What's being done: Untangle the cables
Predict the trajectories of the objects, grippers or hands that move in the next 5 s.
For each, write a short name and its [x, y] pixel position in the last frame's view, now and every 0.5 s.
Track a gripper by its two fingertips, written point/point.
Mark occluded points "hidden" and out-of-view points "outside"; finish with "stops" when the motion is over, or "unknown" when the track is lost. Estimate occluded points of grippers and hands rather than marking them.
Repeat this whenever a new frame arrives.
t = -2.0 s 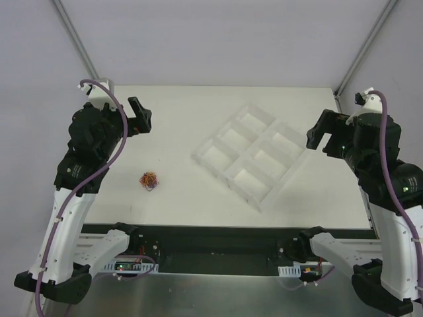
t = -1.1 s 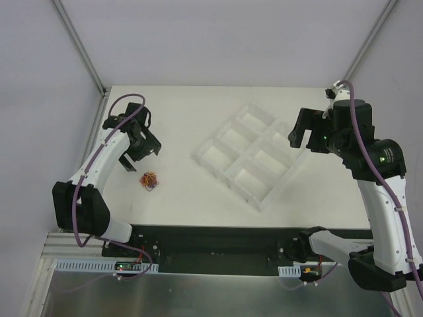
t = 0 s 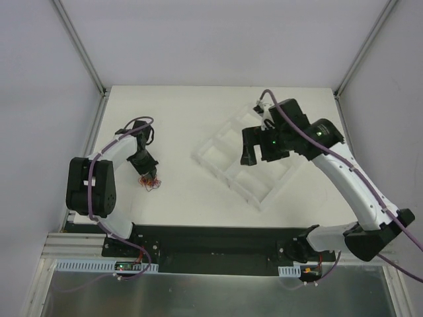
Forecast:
dark purple cable: [151, 183] [169, 173] [174, 172] [176, 175] [177, 175] [187, 194] [188, 194] [189, 194] [195, 182] [218, 143] [246, 122]
yellow cable: [149, 181] [167, 170] [171, 169] [167, 169] [155, 165] [167, 191] [169, 194] [171, 194] [167, 194] [158, 184] [151, 180]
orange cable: [149, 182] [168, 171] [173, 169] [171, 170] [161, 168] [168, 187] [170, 190] [172, 191] [168, 189] [162, 179] [155, 173]
dark brown cable: [149, 182] [167, 172] [172, 171] [168, 173] [158, 170] [164, 194] [166, 197] [169, 198] [165, 195] [155, 183] [149, 177]
robot's left gripper: [153, 179]/[154, 178] [167, 169]/[168, 168] [174, 170]/[175, 169] [164, 161]/[164, 160] [142, 163]/[143, 162] [150, 179]/[159, 175] [158, 187]/[175, 178] [164, 194]/[182, 187] [163, 199]/[178, 193] [156, 188]/[160, 186] [145, 185]/[150, 183]
robot's right gripper: [242, 162]/[264, 157] [189, 178]/[204, 170] [177, 175]/[184, 173] [194, 182]/[194, 182] [208, 186]/[208, 186] [216, 196]/[218, 195] [202, 195]/[210, 188] [203, 188]/[211, 181] [214, 185]/[214, 185] [242, 116]/[242, 116] [285, 70]/[285, 70]

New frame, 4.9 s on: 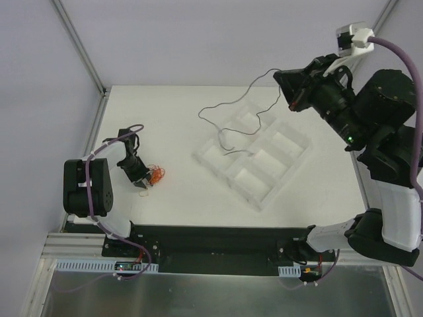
dark purple cable: [239, 119] [266, 130] [273, 149] [269, 153] [262, 157] [256, 164] [252, 169] [252, 178] [254, 180] [250, 182] [248, 184]
robot's left gripper: [147, 187]/[151, 184] [137, 182]/[152, 173] [140, 166]/[155, 156] [144, 164]/[160, 154] [147, 164]/[163, 155] [149, 167]/[165, 157] [152, 170]/[168, 160] [153, 171]/[169, 162] [153, 172]/[169, 163] [153, 176]/[168, 167] [148, 177]/[165, 167]
robot's right gripper: [276, 72]/[276, 72] [291, 81]/[291, 81] [287, 102]/[287, 102] [286, 109]/[286, 109] [283, 112]/[283, 112] [272, 134]/[272, 134] [258, 164]/[258, 164] [257, 180]/[257, 180] [267, 172]/[267, 172] [250, 178]/[250, 178] [238, 174]/[253, 170]

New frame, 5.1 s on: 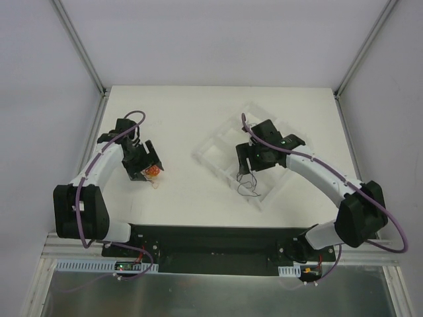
yellow cable: [152, 176] [152, 176] [152, 176] [152, 176] [152, 176] [152, 176] [152, 176] [152, 176] [154, 175] [168, 169] [174, 167]
orange cable: [153, 169] [153, 169] [153, 169] [153, 169] [153, 169] [153, 169] [153, 169] [153, 169] [155, 168] [167, 164] [175, 162]
dark brown cable: [147, 175] [147, 175] [147, 175] [147, 175] [147, 175] [147, 175] [147, 175] [147, 175] [149, 174] [163, 170] [172, 169]
robot's left gripper: [147, 178]/[163, 169] [147, 177]/[162, 169] [150, 181]/[164, 173] [150, 182]/[163, 174] [150, 181]/[163, 173] [150, 182]/[163, 174] [149, 183]/[164, 174] [146, 182]/[163, 174] [147, 182]/[161, 176] [171, 175]/[172, 175] [178, 172]/[179, 171]
robot's right gripper: [241, 173]/[257, 168] [240, 174]/[253, 170] [248, 178]/[258, 181] [247, 186]/[248, 187] [252, 170]/[252, 170] [247, 167]/[247, 167] [243, 173]/[245, 173] [242, 171]/[258, 171] [212, 164]/[228, 160] [188, 178]/[201, 172] [178, 187]/[188, 177]

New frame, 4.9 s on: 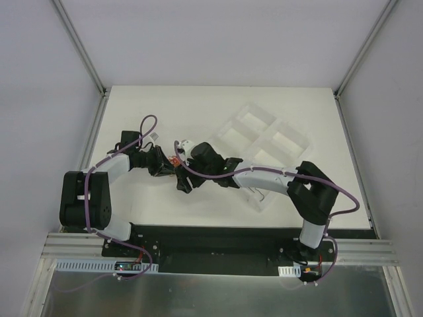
yellow cable: [174, 166] [176, 168] [175, 168] [176, 170] [181, 177] [187, 174] [193, 174] [184, 178] [189, 151] [180, 153] [182, 154]
orange cable: [175, 162] [177, 163] [177, 163] [178, 167] [182, 180] [189, 176] [195, 175] [188, 185] [198, 159] [182, 164] [188, 165]
dark brown cable: [172, 168] [174, 173] [174, 172] [174, 173] [177, 182] [182, 178] [188, 178] [177, 177] [186, 151] [179, 152] [182, 154]
robot's left gripper: [178, 171]/[179, 170] [178, 173]/[179, 172] [179, 171]/[179, 170] [174, 167]/[176, 166] [170, 169]/[176, 164] [164, 170]/[173, 165] [174, 171]/[184, 167] [173, 170]/[186, 162] [170, 173]/[182, 163] [161, 162]/[174, 158] [160, 158]/[174, 154]
robot's right gripper: [178, 187]/[189, 177] [174, 176]/[179, 171] [173, 178]/[179, 172] [182, 179]/[182, 179] [181, 173]/[181, 173] [182, 165]/[182, 165] [179, 167]/[179, 167] [174, 167]/[174, 167] [175, 135]/[175, 135] [178, 141]/[178, 141] [175, 143]/[175, 143]

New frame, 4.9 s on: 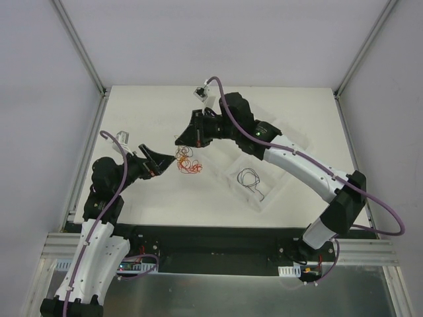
yellow cable: [182, 154] [177, 157] [170, 151] [167, 143] [180, 131] [217, 117] [284, 124] [277, 133] [279, 131] [299, 125] [278, 138]
orange cable: [189, 165] [182, 168] [179, 173] [177, 176] [176, 175] [174, 178] [173, 180] stops
dark brown cable: [183, 153] [173, 158] [169, 169] [166, 176] [164, 177] stops
robot's left gripper: [160, 159]/[174, 156] [166, 151]/[178, 148] [173, 154]/[177, 151] [169, 174]/[172, 171] [167, 177]/[170, 175] [164, 178]/[167, 175] [160, 180]/[164, 177] [157, 173]/[168, 164] [156, 165]/[170, 158] [158, 167]/[172, 160] [158, 168]/[172, 161]
robot's right gripper: [176, 142]/[176, 142] [172, 144]/[172, 144] [166, 145]/[166, 145] [163, 126]/[163, 126] [183, 106]/[183, 106] [240, 87]/[240, 87] [297, 70]/[297, 70] [282, 88]/[282, 88] [294, 76]/[294, 76] [305, 73]/[305, 73] [274, 116]/[274, 116]

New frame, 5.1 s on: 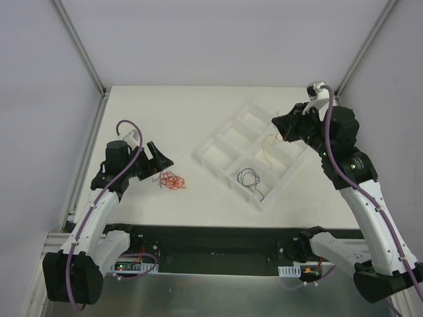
yellow cable: [272, 141] [274, 152] [277, 160] [277, 160] [275, 156] [273, 155] [273, 159] stops
robot's left gripper: [158, 168]/[172, 162] [157, 166]/[171, 160] [156, 167]/[171, 161] [156, 168]/[171, 162] [157, 170]/[172, 164] [158, 171]/[172, 165] [158, 172]/[173, 166] [161, 177]/[173, 171] [158, 178]/[167, 173] [151, 180]/[161, 174] [150, 181]/[164, 173]
robot's right gripper: [274, 119]/[274, 119] [275, 144]/[275, 144] [260, 150]/[260, 150] [260, 148]/[271, 149] [273, 140]/[286, 142] [275, 141]/[278, 142] [263, 158]/[263, 158] [259, 152]/[270, 151] [191, 158]/[200, 153] [165, 175]/[171, 171] [171, 176]/[171, 176]

